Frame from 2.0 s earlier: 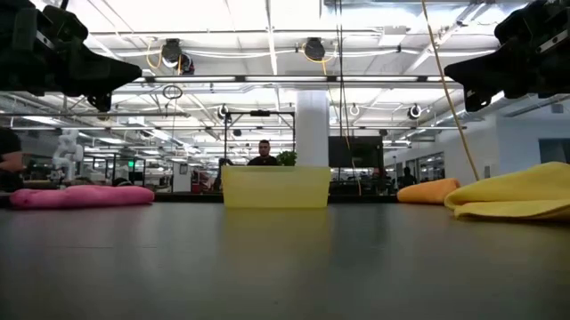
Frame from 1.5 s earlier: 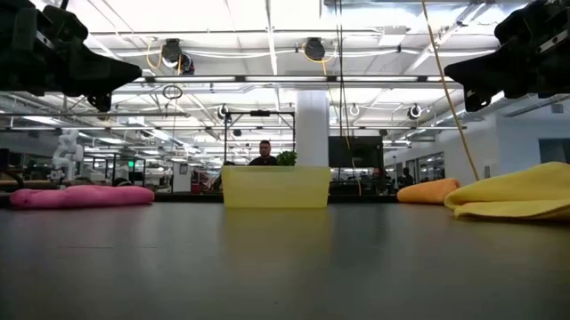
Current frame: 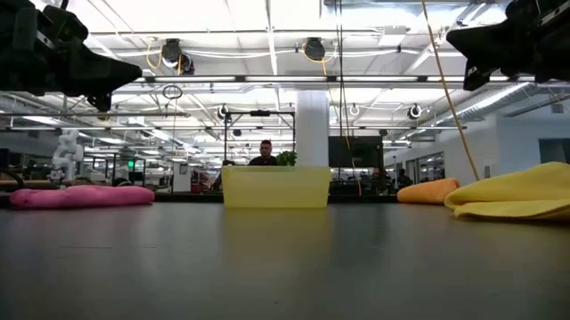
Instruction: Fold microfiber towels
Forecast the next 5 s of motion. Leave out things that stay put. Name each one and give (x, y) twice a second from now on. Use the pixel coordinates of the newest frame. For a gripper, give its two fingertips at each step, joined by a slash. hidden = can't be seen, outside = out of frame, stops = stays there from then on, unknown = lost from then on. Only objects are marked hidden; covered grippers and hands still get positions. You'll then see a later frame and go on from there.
orange microfiber towel: (430, 192) (430, 192) (430, 192) (430, 192) (430, 192) (429, 189) (415, 175) (368, 174) (374, 197) (379, 204) (379, 204)
left gripper: (142, 71)/(138, 75) (142, 71)/(138, 75) (142, 71)/(138, 75) (142, 71)/(138, 75) (142, 71)/(138, 75) (142, 71)/(138, 75) (142, 71)/(138, 75) (142, 71)/(138, 75) (142, 71)/(138, 75) (138, 65)/(135, 68) (133, 54)/(130, 58)
right gripper: (446, 36)/(449, 39) (427, 92)/(426, 91) (409, 148)/(403, 142) (413, 135)/(411, 131) (446, 168)/(456, 162) (436, 187)/(446, 180) (414, 141)/(417, 138) (373, 116)/(371, 114) (401, 116)/(382, 113) (386, 124)/(362, 120) (325, 158)/(309, 153)

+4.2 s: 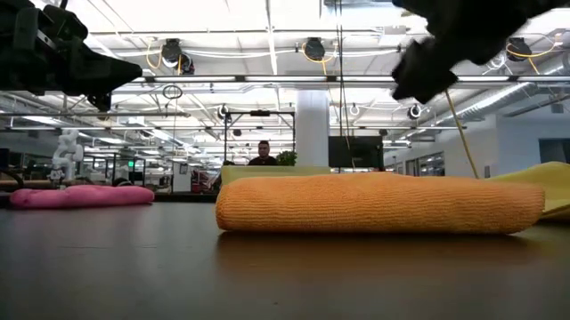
orange microfiber towel: (379, 204) (379, 204) (379, 204) (379, 204) (379, 204) (379, 204) (349, 201) (300, 201) (296, 208) (285, 183) (272, 153)
left gripper: (142, 71)/(138, 75) (136, 60)/(133, 64) (131, 50)/(128, 54) outside outside outside outside outside outside outside outside
right gripper: (422, 103)/(395, 100) (361, 138)/(341, 133) (300, 172)/(288, 167) outside outside (539, 180)/(523, 177) (489, 194)/(476, 189) (419, 178)/(414, 172) (378, 53)/(369, 51) (342, 51)/(335, 48) (298, 48)/(293, 44)

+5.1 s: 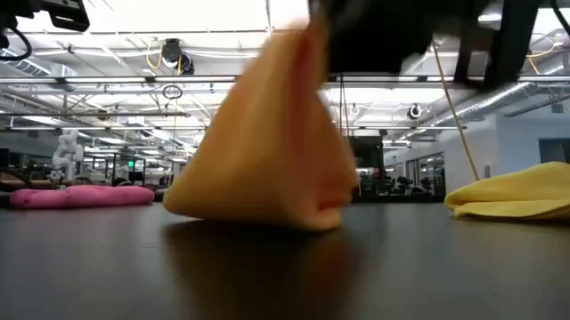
orange microfiber towel: (269, 147) (307, 96) (290, 167) (267, 205) (267, 205) (269, 205) (201, 132) (273, 105) (439, 110) (490, 115) (495, 116)
left gripper: outside outside outside outside outside outside outside outside (316, 64)/(312, 68) (365, 110)/(359, 103) (387, 149)/(379, 141)
right gripper: (289, 47)/(285, 44) (325, 43)/(321, 39) (317, 121)/(313, 116) (370, 140)/(340, 140) (207, 160)/(198, 152) (162, 221)/(156, 213) outside outside outside outside outside

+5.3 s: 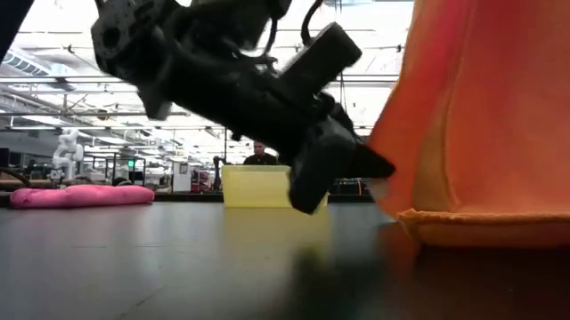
orange microfiber towel: (495, 116) (343, 164) (298, 206) (285, 226) (286, 225) (292, 223) (269, 182) (283, 142) (337, 120) (301, 40) (299, 109)
left gripper: (395, 169)/(385, 164) (256, 18)/(251, 20) (209, 88)/(205, 92) (94, 188)/(111, 188) (87, 182)/(104, 182) (89, 181)/(106, 181) (123, 79)/(134, 78) outside outside outside outside
right gripper: outside (369, 36)/(365, 31) (355, 103)/(355, 90) (331, 137)/(327, 132) (253, 165)/(247, 159) (228, 192)/(222, 188) outside outside outside outside outside

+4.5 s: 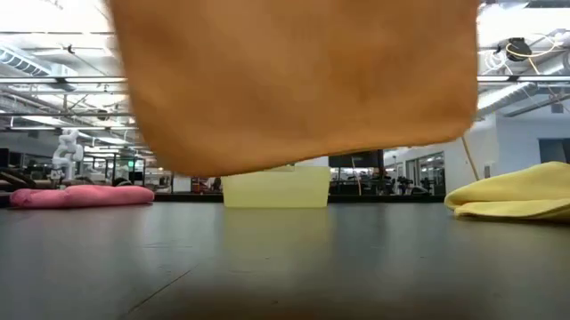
orange microfiber towel: (301, 40) (299, 109) (296, 178) (296, 199) (297, 208) (298, 217) (298, 219) (298, 219) (300, 216) (302, 212) (303, 210)
left gripper: outside outside (187, 116)/(191, 113) (170, 123)/(180, 121) (149, 132)/(166, 130) (127, 140)/(152, 140) (123, 136)/(151, 134) (142, 160)/(170, 153) (161, 177)/(192, 167) (173, 179)/(207, 168) (193, 182)/(220, 173)
right gripper: outside outside (354, 131)/(351, 127) (362, 147)/(358, 143) (372, 169)/(367, 163) (382, 190)/(376, 184) (416, 183)/(393, 177) (425, 196)/(400, 184) (412, 189)/(396, 177) (395, 162)/(387, 154) (386, 146)/(382, 140)

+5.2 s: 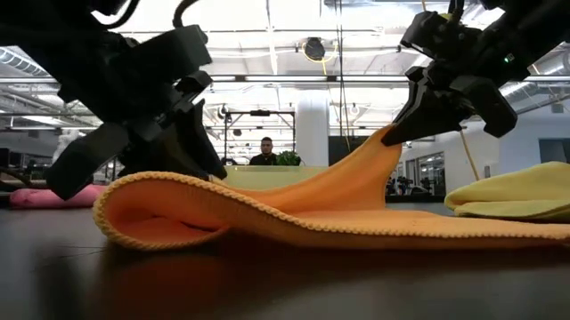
orange microfiber towel: (303, 210) (294, 188) (294, 116) (309, 116) (319, 30) (314, 116) (347, 71) (360, 116) (318, 124) (342, 100) (323, 134)
left gripper: (207, 184)/(224, 177) (204, 92)/(210, 89) outside outside outside outside outside outside (195, 2)/(199, 1) outside (196, 31)/(200, 28)
right gripper: (386, 146)/(382, 140) (380, 120)/(376, 115) outside outside outside outside outside outside outside outside (351, 28)/(348, 22)

